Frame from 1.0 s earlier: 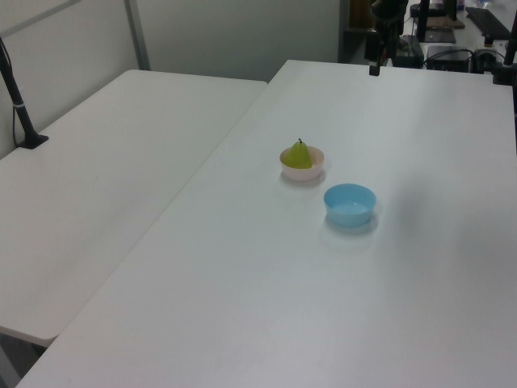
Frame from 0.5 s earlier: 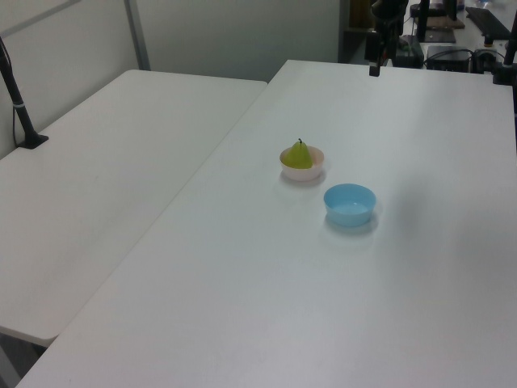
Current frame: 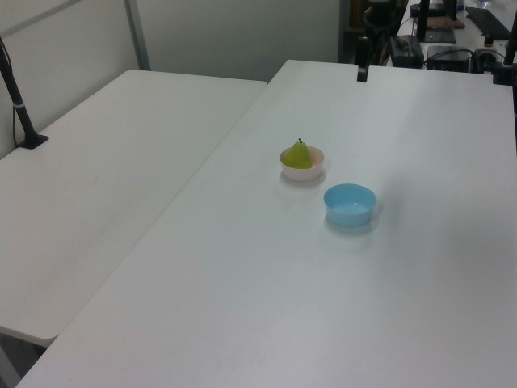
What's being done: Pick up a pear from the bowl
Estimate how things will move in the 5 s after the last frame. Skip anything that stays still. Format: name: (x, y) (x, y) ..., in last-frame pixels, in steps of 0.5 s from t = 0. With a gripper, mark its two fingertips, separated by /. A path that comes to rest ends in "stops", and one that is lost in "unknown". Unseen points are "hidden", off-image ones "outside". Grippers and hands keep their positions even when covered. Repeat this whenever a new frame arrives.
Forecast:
green pear: (298, 158) (298, 158) (298, 158) (298, 158) (299, 158) (298, 158) (303, 142) (317, 113) (318, 114) (319, 123) (318, 126)
gripper: (376, 65)/(363, 81) (340, 93)/(329, 109) (313, 124)/(303, 141) (308, 141)/(299, 159) (304, 150)/(297, 166) (302, 154)/(297, 167) (308, 137)/(303, 150) (324, 108)/(318, 119) (325, 109)/(318, 120) (325, 121)/(318, 132) (326, 113)/(315, 130)

